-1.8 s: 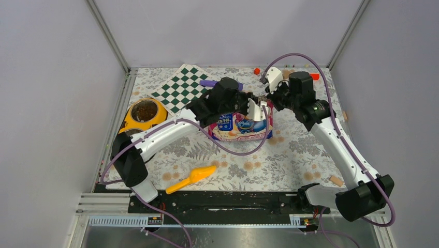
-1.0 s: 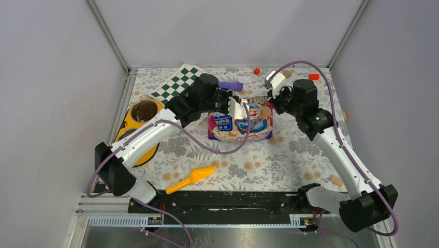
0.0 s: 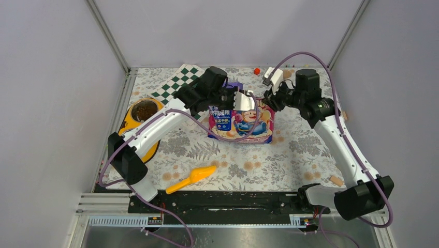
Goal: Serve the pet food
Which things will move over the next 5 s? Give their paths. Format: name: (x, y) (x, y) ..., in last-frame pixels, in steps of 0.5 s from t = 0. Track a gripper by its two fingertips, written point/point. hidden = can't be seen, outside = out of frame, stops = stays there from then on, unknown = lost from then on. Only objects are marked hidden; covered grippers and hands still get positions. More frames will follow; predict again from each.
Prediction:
robot's left gripper: (239, 100)/(239, 103) (240, 99)/(240, 99) (237, 97)/(237, 97) (229, 96)/(229, 96) (216, 92)/(216, 92) (207, 95)/(207, 95) (197, 99)/(197, 101) (208, 100)/(209, 105) (204, 88)/(206, 98) (228, 92)/(227, 104) (237, 103)/(237, 104)
robot's right gripper: (262, 101)/(265, 95) (259, 100)/(259, 100) (261, 101)/(261, 101) (262, 102)/(262, 102) (262, 103)/(262, 103) (262, 106)/(262, 106) (269, 106)/(272, 101) (251, 109)/(256, 97) (245, 104)/(248, 98) (243, 103)/(243, 103) (243, 104)/(243, 104)

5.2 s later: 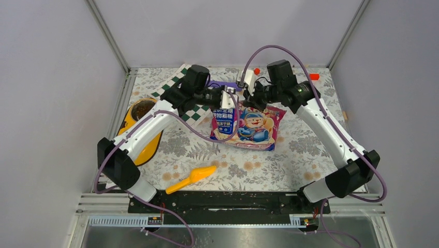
colorful cat food bag: (248, 125) (250, 128) (252, 128) (254, 128) (256, 129) (257, 129) (257, 130) (257, 131) (253, 130) (246, 129) (246, 128)
robot's left gripper: (236, 103)/(236, 103) (234, 105)/(234, 105) (226, 104)/(226, 104) (219, 103)/(219, 103) (200, 100)/(200, 100) (222, 88)/(224, 103) (255, 106)/(254, 116) (252, 108)/(252, 108) (239, 107)/(239, 107) (229, 105)/(229, 105) (229, 105)/(229, 105)
robot's right gripper: (244, 104)/(244, 104) (250, 108)/(250, 108) (258, 108)/(258, 108) (259, 108)/(259, 108) (263, 108)/(263, 108) (264, 110)/(266, 104) (263, 113)/(267, 105) (265, 110)/(265, 110) (259, 110)/(259, 110) (274, 109)/(274, 109) (277, 106)/(277, 106)

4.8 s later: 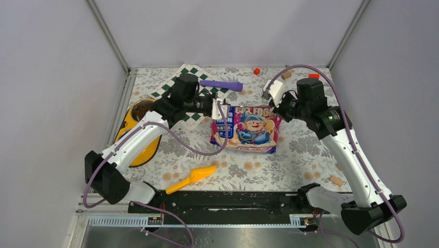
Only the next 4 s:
colorful cat food bag: (246, 129) (247, 127) (249, 127) (249, 127) (249, 127) (253, 126) (277, 124) (287, 123) (287, 123)
robot's left gripper: (229, 105)/(229, 105) (227, 105)/(227, 105) (219, 86)/(221, 109) (206, 69)/(218, 94) (189, 70)/(207, 89) (190, 71)/(208, 91) (188, 68)/(207, 86) (158, 75)/(181, 70) (144, 97)/(165, 89)
robot's right gripper: (276, 107)/(276, 107) (286, 105)/(286, 105) (293, 109)/(304, 98) (260, 110)/(269, 94) (251, 107)/(253, 101) (255, 108)/(255, 108) (287, 105)/(287, 105) (290, 71)/(312, 62) (313, 68)/(341, 69)

